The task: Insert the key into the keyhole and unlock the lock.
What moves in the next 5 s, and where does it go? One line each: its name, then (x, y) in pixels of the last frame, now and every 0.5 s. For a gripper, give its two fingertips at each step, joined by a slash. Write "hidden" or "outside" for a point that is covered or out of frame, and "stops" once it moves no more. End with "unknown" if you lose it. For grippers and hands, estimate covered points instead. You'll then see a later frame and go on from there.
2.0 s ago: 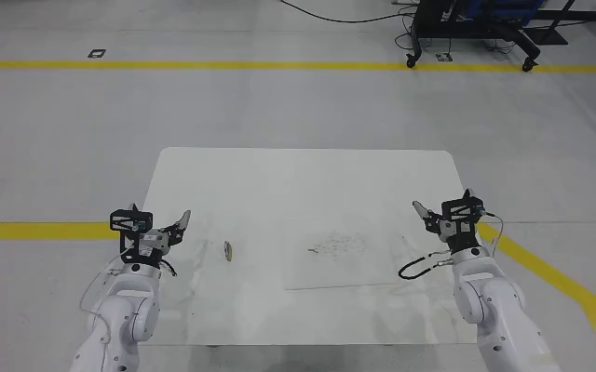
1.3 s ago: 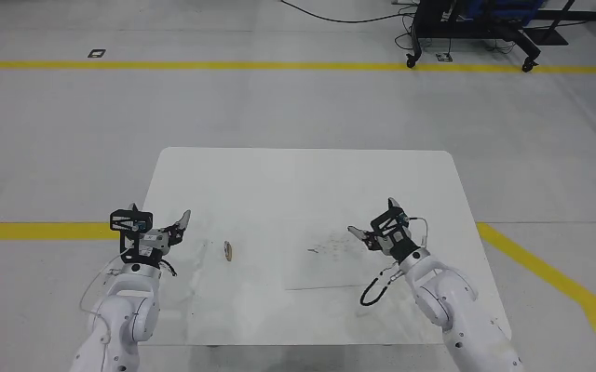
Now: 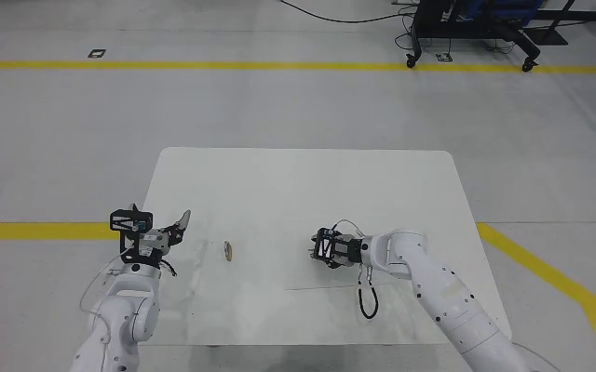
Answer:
small silver key: (314, 250) (313, 247) (312, 244) (314, 242) (319, 240) (322, 235) (325, 228) (326, 221) (325, 212) (319, 209) (311, 208)
robot's left gripper: (135, 207)/(194, 213) (135, 207)/(194, 213) (135, 207)/(194, 213) (166, 188)/(224, 208) (262, 197)/(296, 242) (270, 201)/(299, 242) (233, 168)/(278, 202) (236, 176)/(274, 201) (255, 187)/(255, 198) (281, 204)/(278, 220) (301, 217)/(303, 226)
robot's right gripper: (311, 258)/(315, 237) (308, 248)/(308, 248) (308, 239)/(308, 239) (310, 237)/(310, 237) (319, 234)/(319, 234) (317, 231)/(318, 231) (322, 223)/(322, 222) (325, 216)/(325, 215) (327, 203)/(327, 203) (301, 214)/(301, 214) (305, 204)/(305, 204)

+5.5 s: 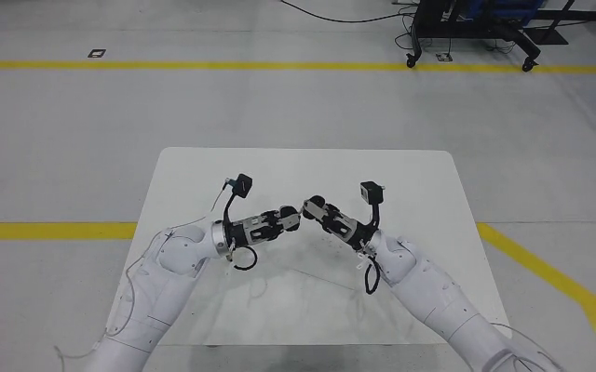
small silver key: (303, 207) (303, 206) (300, 210) (299, 211) (290, 198) (299, 221) (306, 243) (306, 245) (323, 235) (357, 220) (357, 220)
robot's left gripper: (301, 217)/(301, 217) (299, 214)/(300, 216) (294, 208)/(298, 223) (299, 214)/(300, 214) (287, 201)/(287, 201) (297, 223)/(297, 223) (305, 244)/(305, 244) (306, 245)/(306, 245) (300, 231)/(307, 246) (282, 208)/(298, 240) (188, 241)/(237, 264)
robot's right gripper: (305, 202)/(305, 202) (305, 202)/(305, 201) (301, 205)/(301, 205) (300, 207)/(300, 206) (306, 216)/(301, 203) (313, 234)/(315, 210) (310, 249)/(311, 236) (305, 245)/(305, 245) (324, 235)/(324, 234) (356, 221)/(356, 220) (356, 221)/(356, 220)

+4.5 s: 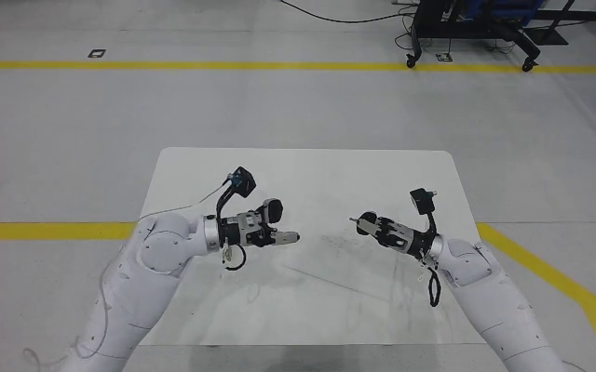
small silver key: (357, 220) (357, 220) (357, 220) (357, 220) (357, 220) (357, 220) (357, 220) (357, 220) (357, 220) (357, 220) (334, 213)
brass padlock: (228, 251) (228, 251) (228, 251) (229, 250) (230, 250) (232, 247) (234, 246) (234, 244) (244, 236) (258, 228) (272, 226)
robot's left gripper: (282, 208)/(298, 240) (188, 241)/(237, 264) (216, 244)/(246, 258) (223, 246)/(241, 253) (227, 250)/(228, 250) (231, 246)/(232, 246) (228, 242)/(239, 247) (235, 241)/(237, 242) (236, 236)/(238, 236) (263, 220)/(263, 220) (274, 220)/(274, 220)
robot's right gripper: (356, 221)/(356, 220) (356, 221)/(356, 220) (356, 221)/(356, 220) (356, 221)/(356, 220) (356, 221)/(356, 220) (356, 221)/(356, 220) (356, 221)/(356, 220) (356, 221)/(356, 220) (356, 221)/(356, 220) (356, 221)/(356, 220) (334, 206)/(334, 206)

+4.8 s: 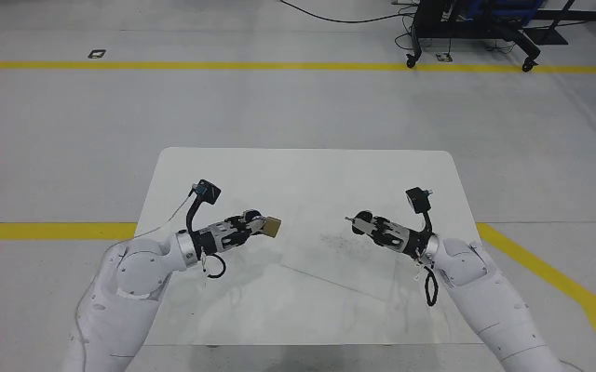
small silver key: (352, 219) (306, 204) (283, 209) (292, 207) (300, 206) (300, 211) (299, 212) (296, 206) (292, 202) stops
brass padlock: (268, 226) (277, 227) (280, 230) (276, 218) (272, 207) (278, 194) (282, 185) stops
robot's left gripper: (266, 220)/(266, 220) (277, 222)/(277, 222) (281, 222)/(281, 222) (277, 216)/(277, 216) (278, 198)/(278, 197) (286, 180)/(286, 179) stops
robot's right gripper: (352, 219)/(352, 219) (307, 203)/(307, 203) (284, 209)/(284, 209) (291, 207)/(291, 207) (302, 206)/(302, 205) (297, 210)/(297, 210) (300, 215)/(300, 215) (296, 207)/(297, 207) (293, 201)/(293, 201) (295, 198)/(295, 198) (296, 195)/(296, 196)

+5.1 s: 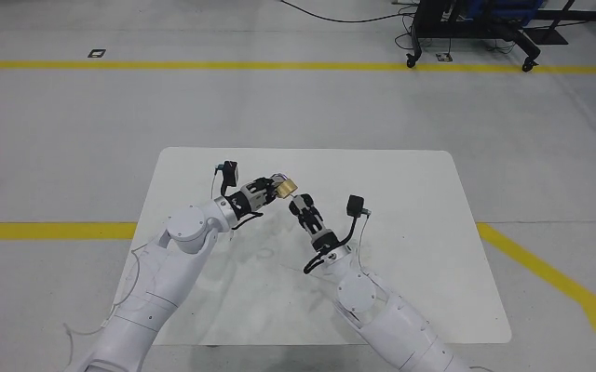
robot's left gripper: (287, 178)/(287, 178) (288, 178)/(288, 178) (288, 179)/(288, 178) (287, 178)/(287, 178) (282, 175)/(282, 175) (294, 184)/(294, 184) (296, 186)/(296, 186) (293, 178)/(293, 178) (295, 180)/(295, 180) (297, 183)/(297, 183) (300, 184)/(300, 184)
robot's right gripper: (296, 195)/(296, 195) (293, 196)/(293, 196) (295, 191)/(295, 191) (292, 188)/(299, 195) (309, 195)/(309, 195) (300, 205)/(300, 205) (301, 196)/(301, 196) (301, 205)/(295, 211) (299, 201)/(293, 210) (293, 203)/(293, 203) (294, 201)/(294, 201)

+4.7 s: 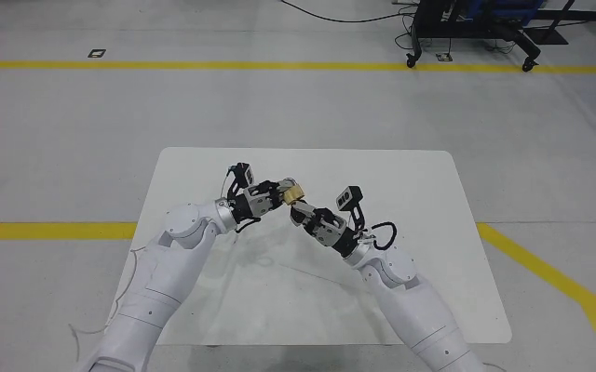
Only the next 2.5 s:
small silver key: (296, 203) (300, 200) (305, 197) (314, 211) (331, 246) (321, 247)
brass padlock: (292, 192) (293, 189) (294, 186) (305, 201) (325, 234) (318, 234)
robot's left gripper: (298, 184)/(298, 183) (298, 181)/(298, 181) (294, 173)/(294, 173) (305, 188)/(305, 188) (325, 225)/(326, 225) (290, 214)/(322, 214)
robot's right gripper: (292, 203)/(292, 203) (299, 197)/(299, 198) (306, 194)/(304, 196) (404, 181)/(354, 198) (445, 186)/(388, 194) (445, 186)/(388, 194)

